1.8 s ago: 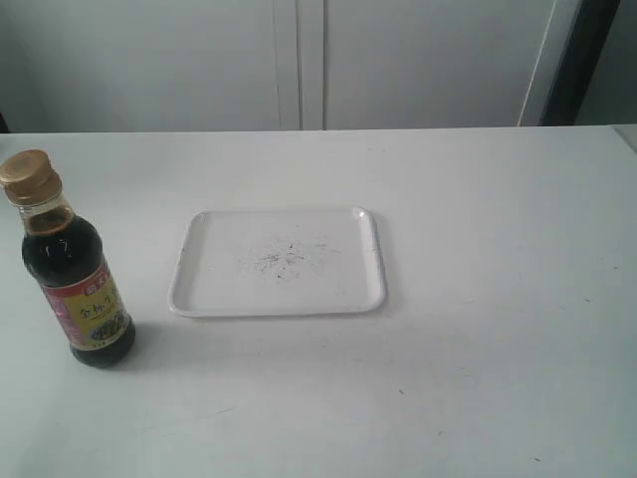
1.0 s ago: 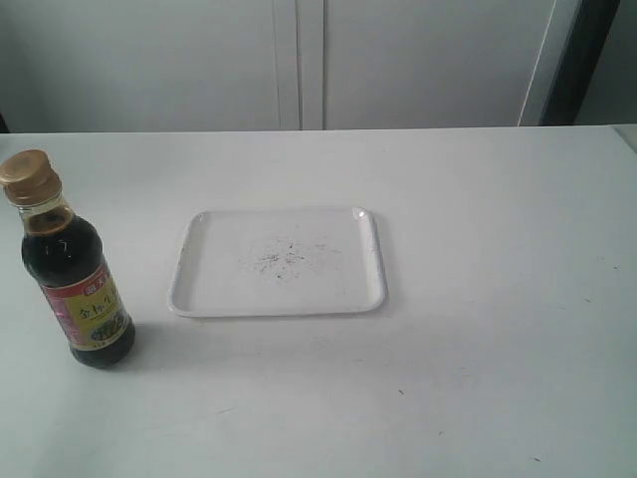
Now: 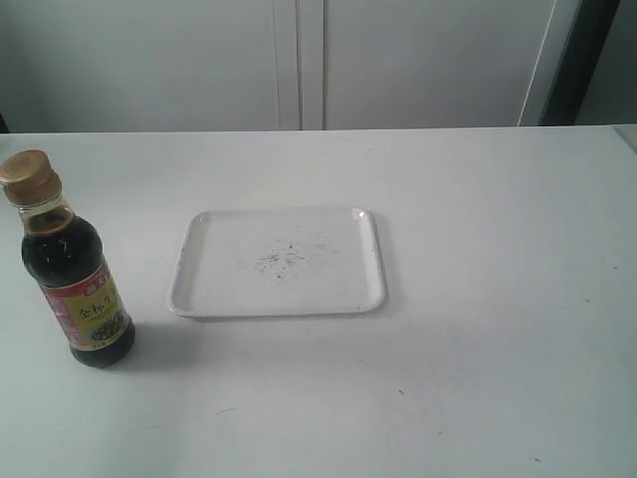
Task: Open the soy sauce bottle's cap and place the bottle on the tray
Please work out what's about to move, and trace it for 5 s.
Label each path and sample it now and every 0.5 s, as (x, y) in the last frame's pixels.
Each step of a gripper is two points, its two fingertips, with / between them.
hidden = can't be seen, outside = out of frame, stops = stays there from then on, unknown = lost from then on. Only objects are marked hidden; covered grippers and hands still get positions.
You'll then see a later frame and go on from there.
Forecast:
robot's left gripper: outside outside/(31, 82) (6, 111)/(84, 116) (46, 153)/(117, 167) (67, 214)/(135, 228) (65, 247)/(136, 267) (74, 250)/(123, 265) (86, 248)/(133, 274) (74, 246)/(124, 265) stops

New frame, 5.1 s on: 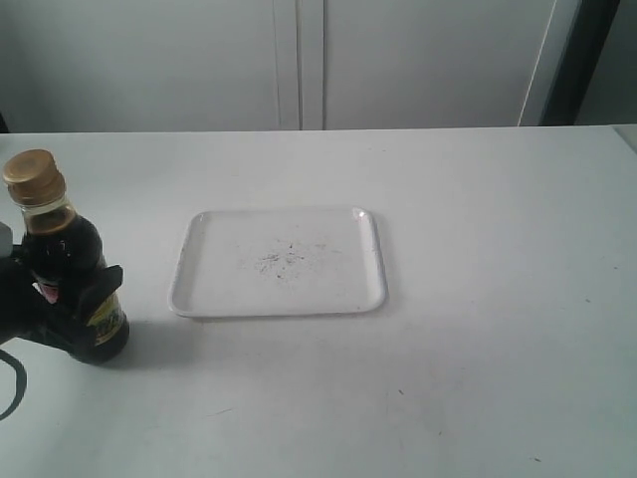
robot's right gripper: outside outside outside (402, 24)/(402, 23) (283, 90)/(283, 90) (175, 138)/(175, 138) (108, 150)/(108, 150) (73, 161)/(73, 161) (43, 157)/(43, 157) (37, 155)/(37, 155) outside

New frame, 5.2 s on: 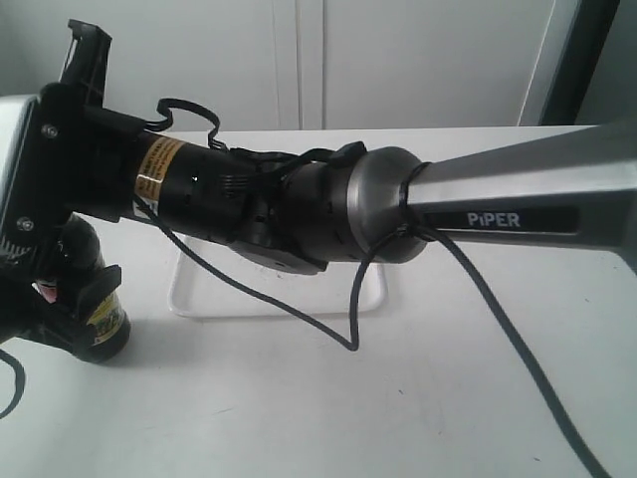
soy sauce bottle with brown flip cap: (71, 262) (71, 262) (71, 262) (71, 262) (71, 262) (71, 262) (71, 262) (57, 247) (46, 218) (72, 178) (146, 156)
robot's left gripper: (76, 248)/(125, 266) (76, 248)/(125, 266) (76, 248)/(125, 266) (76, 248)/(125, 266) (76, 248)/(125, 266) (76, 248)/(125, 266) (75, 248)/(124, 265) (67, 245)/(118, 263) (39, 207)/(94, 219) (61, 165)/(113, 174) (158, 143)/(206, 156)
robot's right gripper: outside outside (52, 106)/(52, 106) (206, 119)/(206, 119) (385, 147)/(385, 147) (476, 141)/(476, 141) (523, 131)/(523, 131) (521, 172)/(521, 172) (520, 164)/(520, 164) stops

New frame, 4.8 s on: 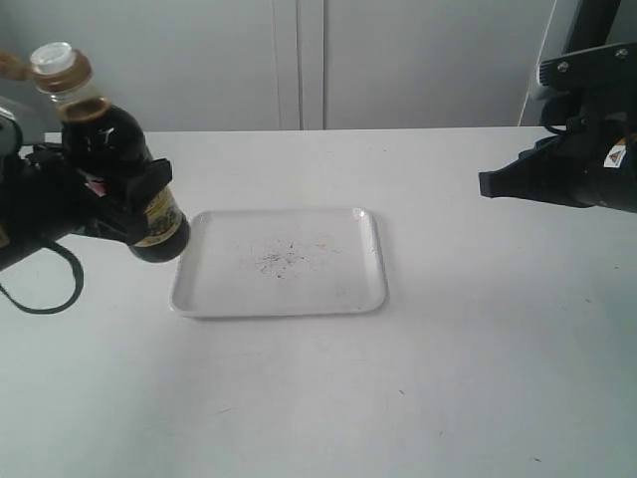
soy sauce bottle with brown flip cap: (113, 155) (196, 157) (259, 162) (273, 175) (278, 180) stops
robot's left gripper: (122, 145)/(171, 158) (209, 145)/(255, 161) (263, 150)/(307, 166) (276, 163)/(319, 179) (280, 171)/(322, 185) (271, 171)/(328, 188) (257, 159)/(322, 175) (247, 126)/(317, 144) (237, 76)/(312, 94) (212, 18)/(295, 42) (191, 29)/(195, 30)

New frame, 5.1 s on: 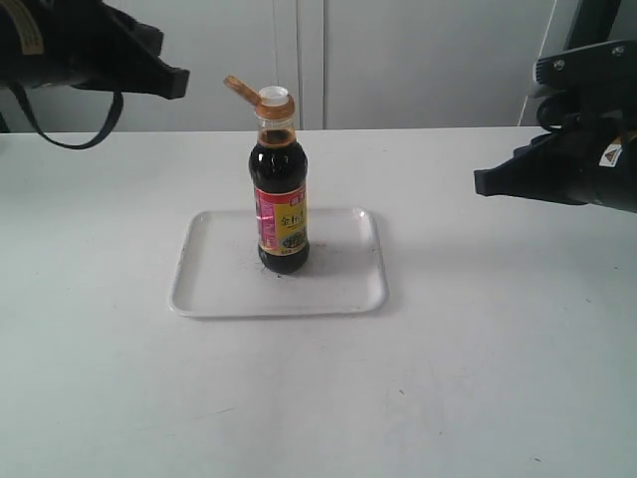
robot's left gripper: (157, 38)/(161, 39) outside outside outside outside outside outside outside outside outside outside
robot's right gripper: (513, 161)/(514, 161) (484, 165)/(484, 165) (482, 179)/(482, 178) (496, 179)/(496, 179) (595, 169)/(595, 169) outside outside outside stops

